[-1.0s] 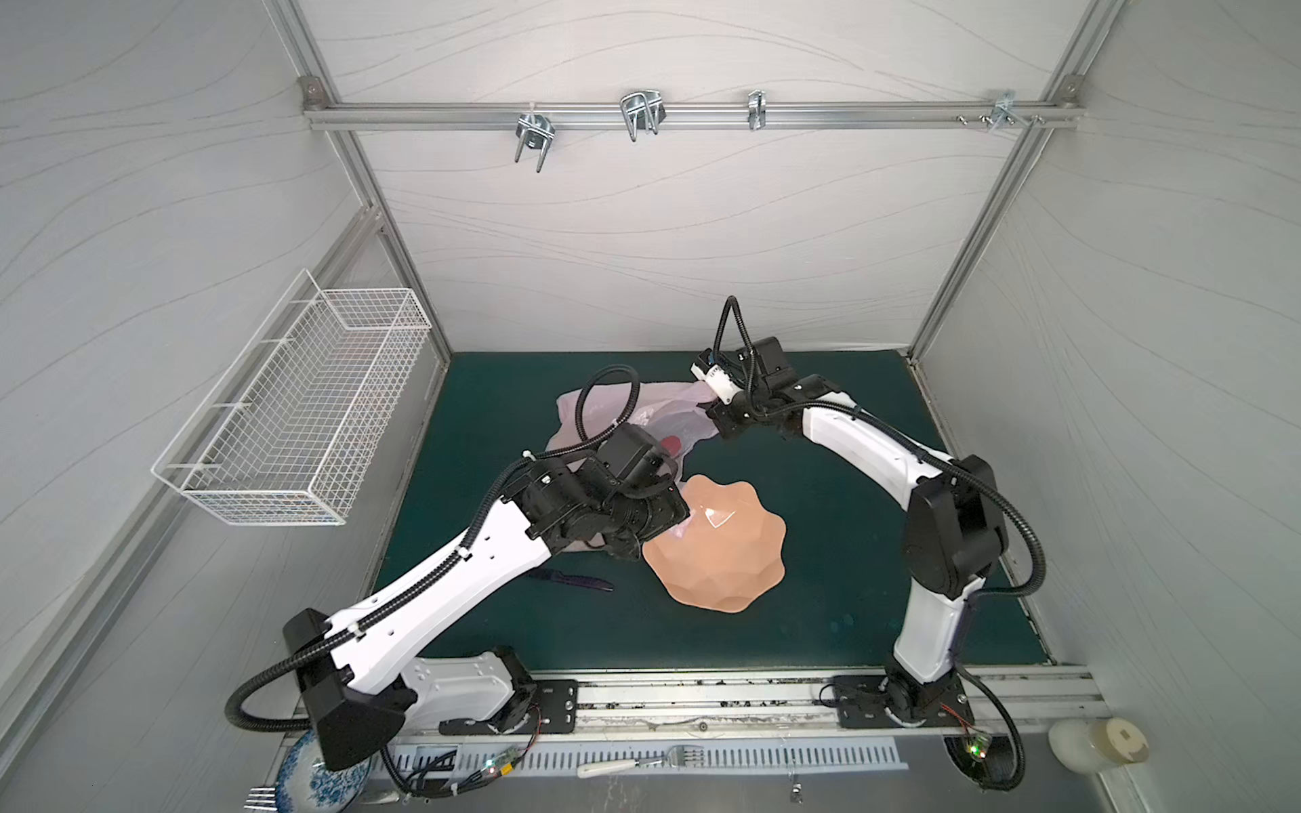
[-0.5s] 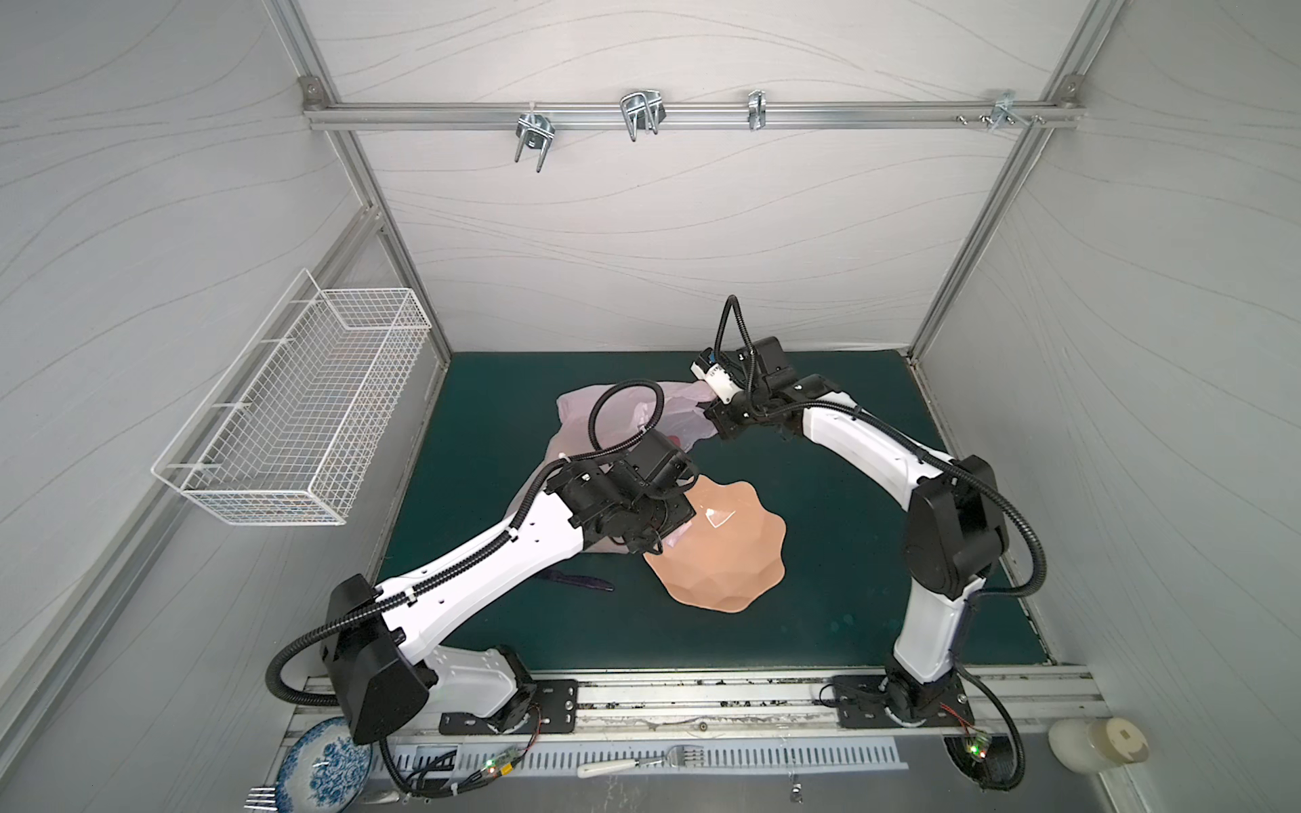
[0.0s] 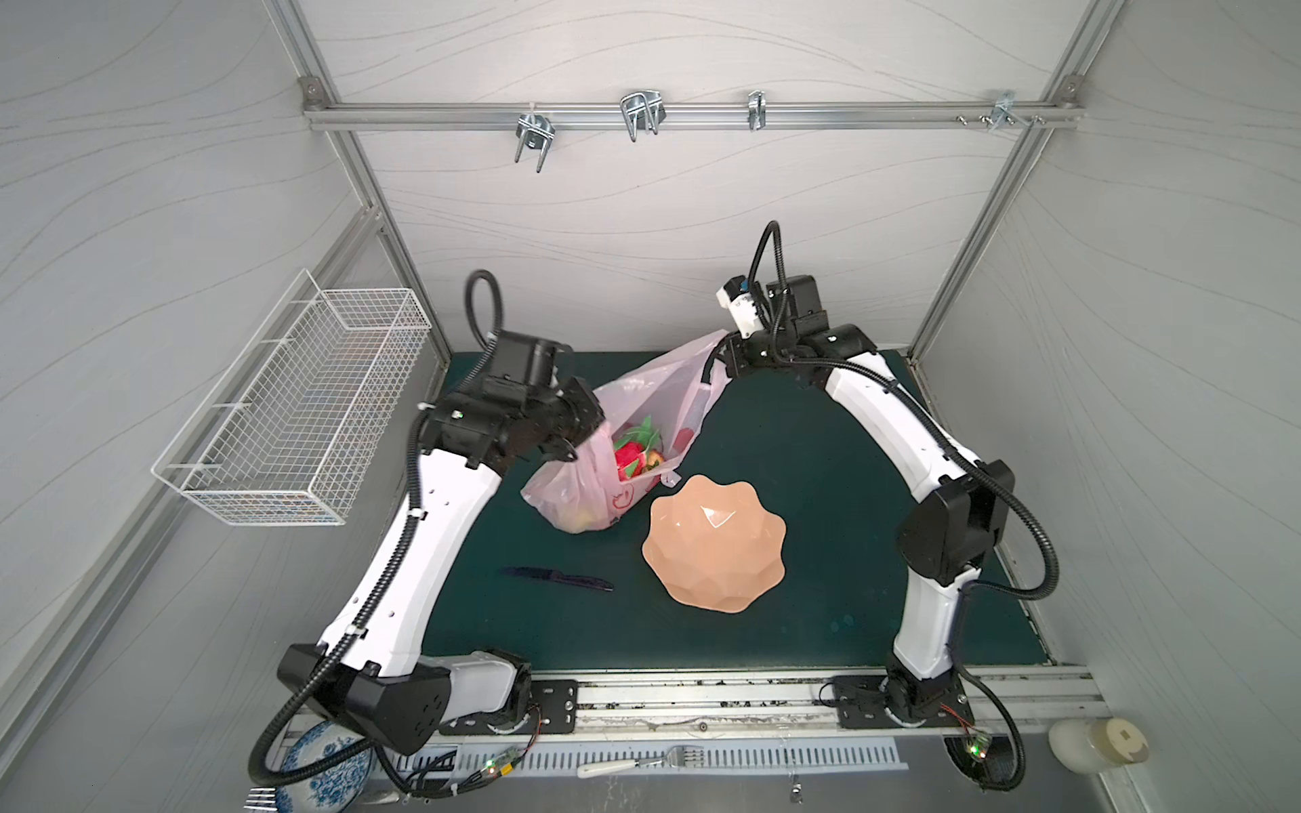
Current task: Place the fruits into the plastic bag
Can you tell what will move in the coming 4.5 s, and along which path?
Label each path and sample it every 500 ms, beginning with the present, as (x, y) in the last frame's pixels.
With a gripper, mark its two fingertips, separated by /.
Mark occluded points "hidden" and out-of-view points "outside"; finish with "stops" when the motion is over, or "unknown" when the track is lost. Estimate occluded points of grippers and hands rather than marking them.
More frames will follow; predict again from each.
pink plastic bag: (624, 437) (671, 393) (692, 383) (697, 393) (699, 396) (699, 406) stops
red dragon fruit: (632, 451) hidden hidden hidden (685, 431) stops
robot's left gripper: (603, 418)/(605, 417) (587, 338)/(588, 337) (598, 314)/(600, 313) (604, 334)/(605, 333) (568, 328)/(601, 303) (499, 345)/(543, 311) (482, 421)/(532, 395) (482, 493)/(529, 474) (511, 475)/(557, 469) (512, 461)/(559, 455)
robot's right gripper: (713, 350)/(714, 350) (768, 320)/(768, 321) (793, 324)/(794, 324) (792, 358)/(793, 359) (785, 339)/(815, 355) (854, 328)/(894, 349) (870, 395)/(916, 414) (867, 457)/(911, 474) (830, 472)/(874, 477) (823, 455)/(869, 458)

